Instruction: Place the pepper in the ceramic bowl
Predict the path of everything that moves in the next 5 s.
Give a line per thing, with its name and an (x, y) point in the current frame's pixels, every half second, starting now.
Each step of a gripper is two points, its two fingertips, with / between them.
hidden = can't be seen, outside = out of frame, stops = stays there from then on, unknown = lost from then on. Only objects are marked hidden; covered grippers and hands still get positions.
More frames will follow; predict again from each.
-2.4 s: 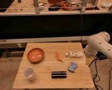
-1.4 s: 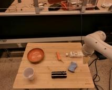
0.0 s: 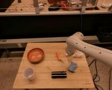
robot's right gripper: (69, 62)/(64, 51) (67, 62)/(62, 52) (66, 62)/(60, 52) (65, 62)/(59, 52) (65, 61)/(58, 52) (64, 61)/(58, 52) (64, 61)/(57, 53) (63, 61)/(56, 53) (62, 61)/(55, 54) (62, 61)/(55, 54) (62, 61)/(54, 54)

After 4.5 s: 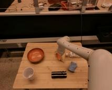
orange pepper: (59, 56) (59, 56) (59, 56) (59, 56) (59, 56) (57, 56) (54, 55) (52, 54) (47, 53) (42, 52) (40, 52)
robot's right gripper: (62, 61)/(55, 54) (62, 61)/(54, 54) (62, 61)/(54, 55) (61, 60)/(54, 55) (59, 60)/(55, 57) (57, 58)/(57, 57) (55, 57)/(54, 57) (53, 56)/(52, 56) (47, 55)/(46, 55) (43, 55)/(42, 54) (42, 54)/(41, 54)

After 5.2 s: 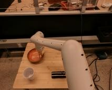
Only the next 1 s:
robot's right gripper: (41, 54)/(40, 54) (42, 55)/(38, 54) (44, 56)/(36, 52)

